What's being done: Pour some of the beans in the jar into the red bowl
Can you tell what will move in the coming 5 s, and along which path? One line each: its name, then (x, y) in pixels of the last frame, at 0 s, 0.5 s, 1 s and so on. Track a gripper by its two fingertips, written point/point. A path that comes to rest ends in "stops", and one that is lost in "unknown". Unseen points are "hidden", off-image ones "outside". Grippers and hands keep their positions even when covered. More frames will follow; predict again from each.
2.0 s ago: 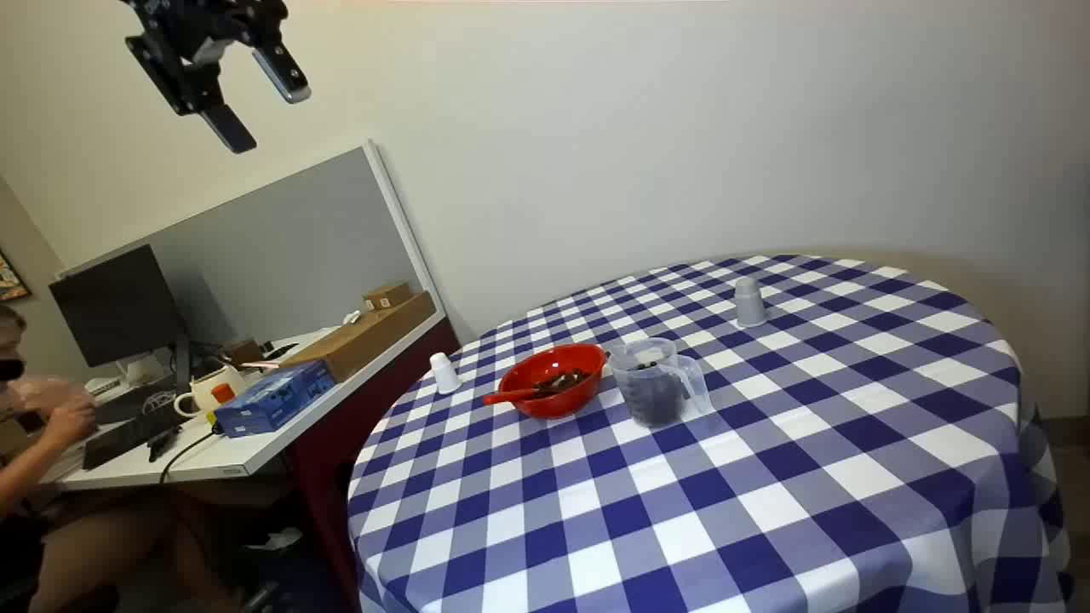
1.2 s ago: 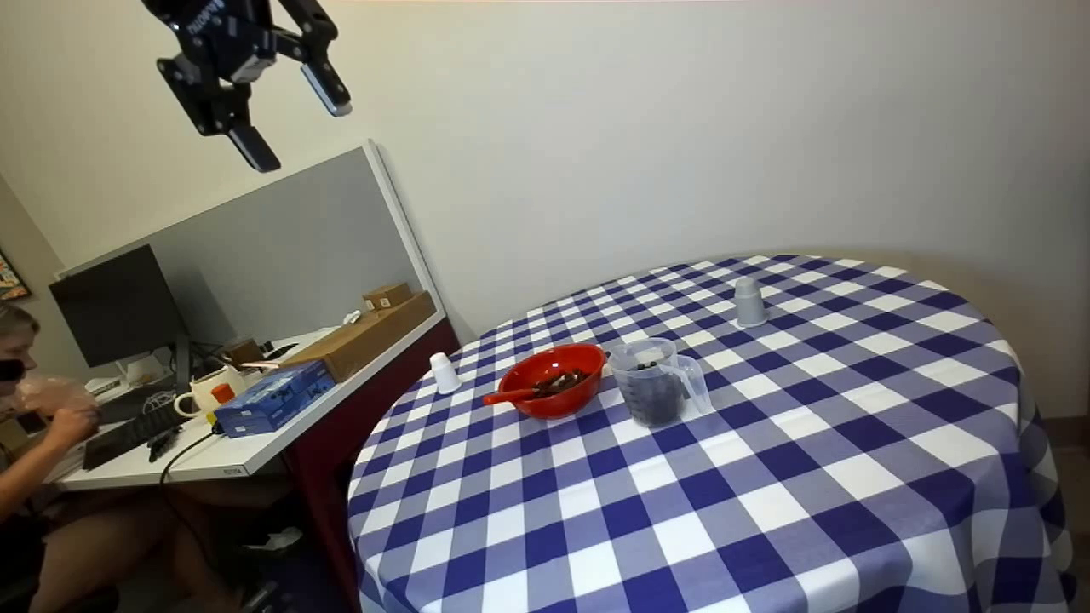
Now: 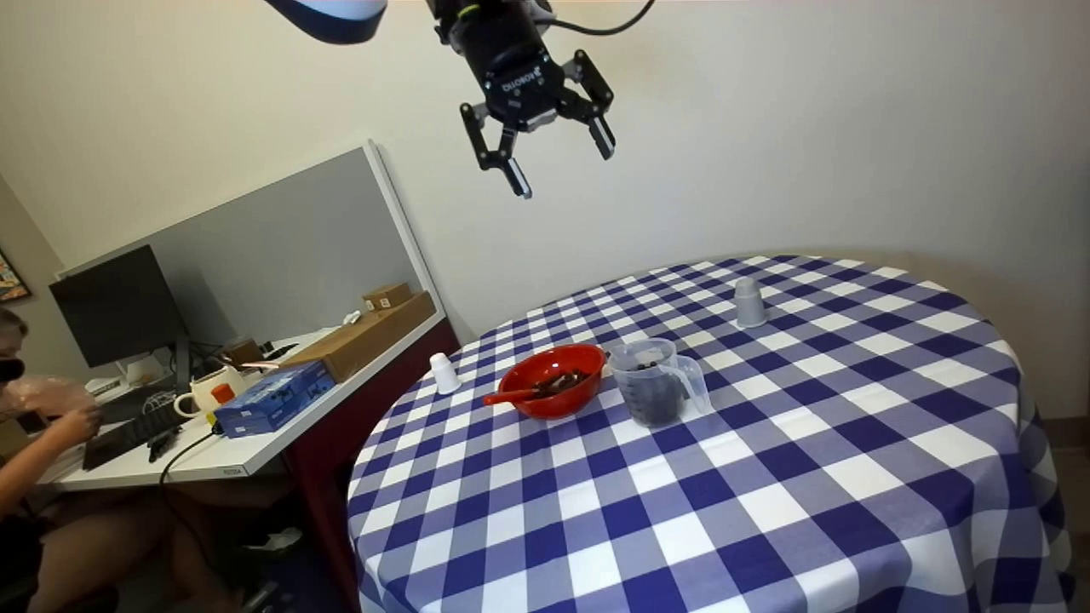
gripper: (610, 157)/(535, 196) (654, 198)/(587, 229) (690, 238)/(625, 266) (704, 266)/(641, 294) (690, 282)/(629, 309) (700, 297)/(637, 325) (698, 305)/(640, 337) (693, 308)/(640, 343) (693, 316)/(638, 352) (695, 319)/(641, 356) (696, 336)/(644, 373)

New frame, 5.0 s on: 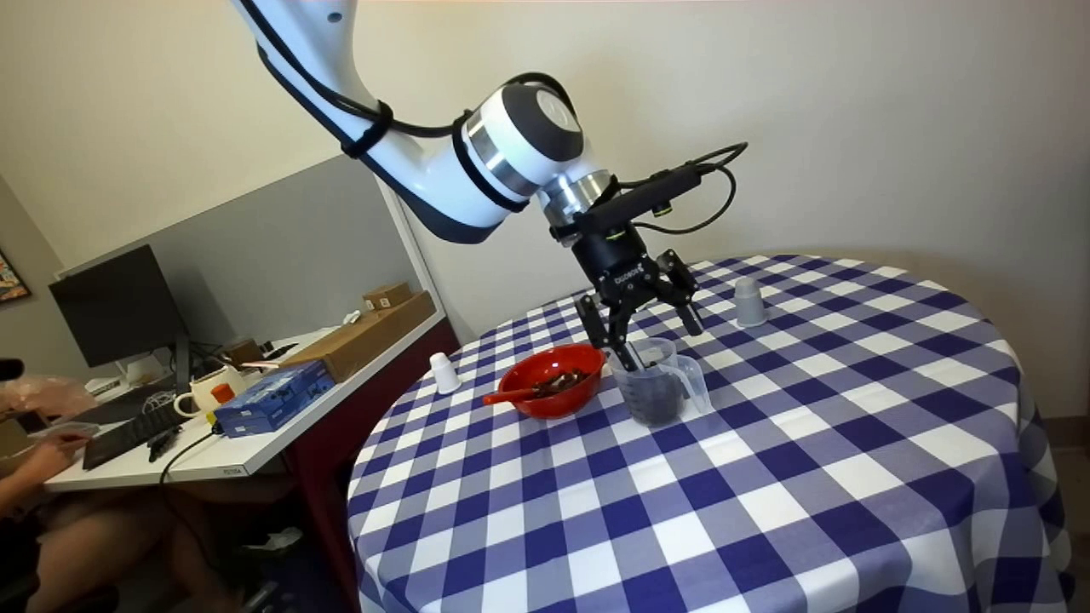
clear plastic measuring jug: (654, 381) (656, 380) (657, 377) (657, 373) (649, 358) (625, 314) (602, 254) (557, 252) (543, 283) (554, 298) (561, 288)
gripper: (696, 336)/(644, 373) (701, 354)/(660, 382) (706, 364)/(672, 387) (700, 368)/(684, 379) (693, 358)/(678, 369) (661, 308)/(647, 320) (637, 216)/(625, 227) (577, 203)/(568, 213) (550, 241)/(542, 253) (557, 252)/(551, 265) (550, 242)/(547, 252)

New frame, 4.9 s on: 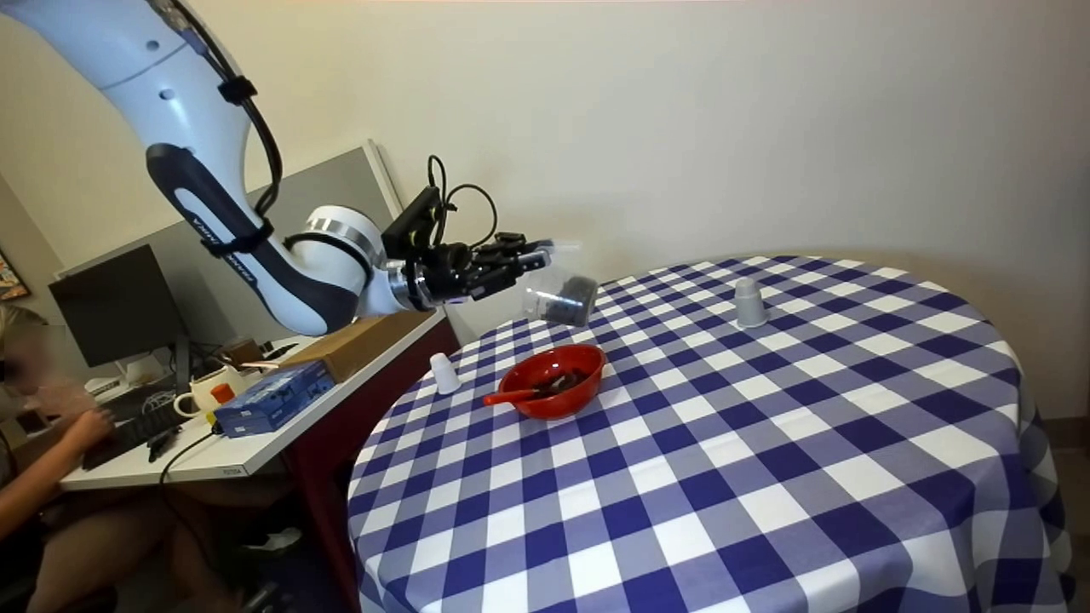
clear plastic measuring jug: (560, 291) (561, 281) (558, 275) (556, 271) (555, 267) (565, 271) (576, 280) (575, 306) (554, 318) (541, 282) (552, 269)
gripper: (552, 245)/(548, 256) (546, 240)/(546, 248) (537, 239)/(538, 246) (533, 238)/(534, 243) (528, 233)/(531, 238) (534, 235)/(536, 240) (552, 239)/(551, 247) (560, 257)/(554, 269) (552, 274)/(541, 287) (547, 240)/(531, 253) (566, 240)/(546, 251)

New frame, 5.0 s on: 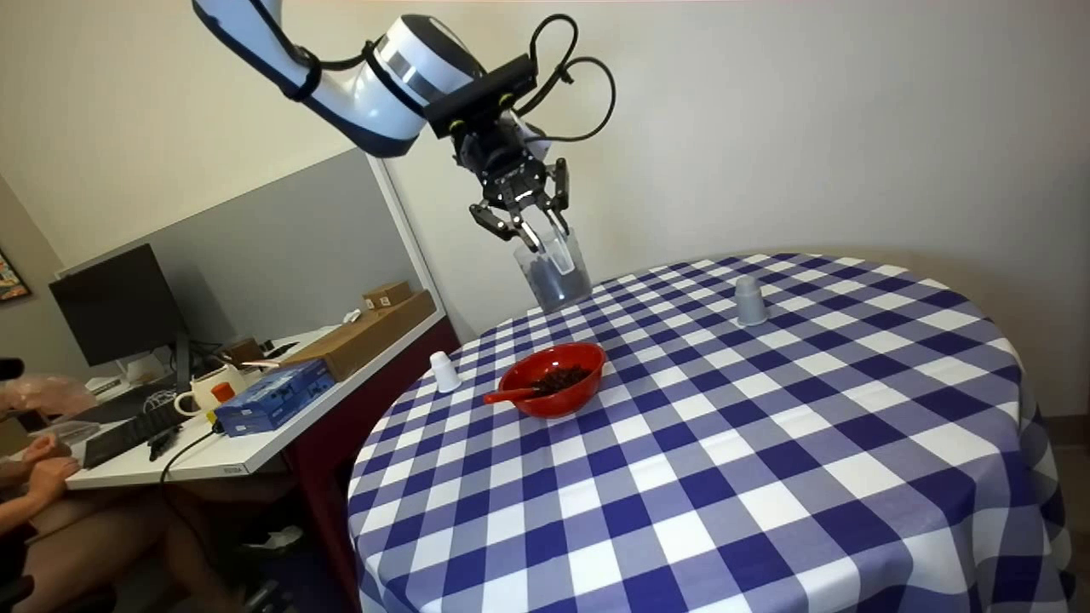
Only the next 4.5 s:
clear plastic measuring jug: (552, 269) (603, 261) (641, 276) (661, 303) (675, 326) (690, 344) (697, 352) stops
gripper: (566, 240)/(546, 251) (614, 251)/(593, 259) (656, 266)/(634, 274) (673, 302)/(651, 310) (688, 334)/(667, 341) (709, 358)/(687, 364) (723, 344)/(674, 357) (676, 268)/(611, 290) (569, 217)/(512, 239) (501, 192)/(446, 227)

